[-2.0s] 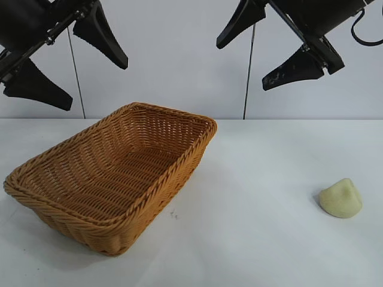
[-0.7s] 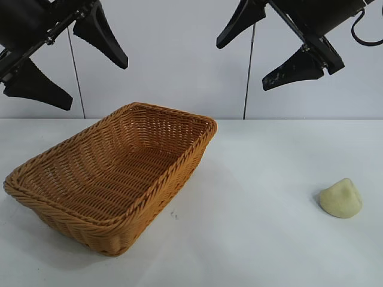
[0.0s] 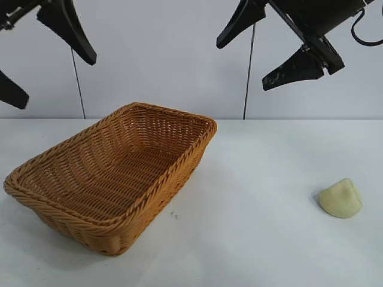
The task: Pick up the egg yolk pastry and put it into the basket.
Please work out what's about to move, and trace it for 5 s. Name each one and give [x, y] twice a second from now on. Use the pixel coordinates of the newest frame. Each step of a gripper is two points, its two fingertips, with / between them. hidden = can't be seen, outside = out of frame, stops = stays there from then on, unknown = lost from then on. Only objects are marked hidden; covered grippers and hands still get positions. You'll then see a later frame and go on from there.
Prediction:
wicker basket: [114, 176] [114, 176] [114, 176] [114, 176] [114, 176] [122, 170] [140, 160] [160, 162] [172, 175] [172, 181] [172, 181]
left gripper: [94, 62]/[26, 105] [66, 93]/[0, 133] [53, 144]/[0, 191] [77, 183]/[13, 243] [89, 199]/[29, 260] [73, 195]/[43, 226] [62, 177]/[47, 184] [78, 161]/[56, 154] [93, 174]/[71, 164] [90, 154]/[57, 147] [86, 118]/[38, 116]

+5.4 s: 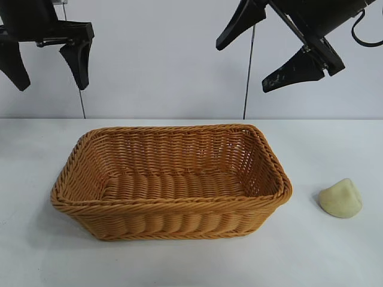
pale yellow egg yolk pastry: [341, 199] [341, 199] [341, 199] [341, 199] [341, 199] [341, 199] [341, 199] [341, 199] [339, 199] [331, 191] [334, 150]
right gripper: [218, 48]/[264, 88] [218, 48]/[264, 88] [218, 48]/[264, 88] [218, 48]/[264, 88] [218, 48]/[264, 88] [246, 65]/[292, 97] [314, 93]/[357, 113] [333, 130]/[382, 144] [311, 176]/[367, 191] [313, 194]/[348, 199] [323, 155]/[347, 151]

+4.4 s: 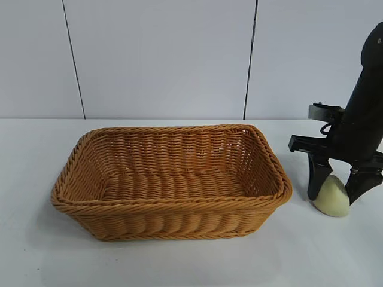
pale yellow egg yolk pastry: [331, 196] [333, 155] [329, 97] [229, 98] [188, 146] [179, 181] stops
right gripper: [312, 199]/[348, 204] [322, 160]/[347, 157] [321, 102]/[341, 96] [223, 105]/[241, 97] [183, 154]/[199, 146] [163, 182]/[199, 173] [160, 139]/[218, 128] [202, 94]/[257, 85] [290, 84]/[348, 81] [318, 88]/[378, 89] [357, 113]/[381, 115]

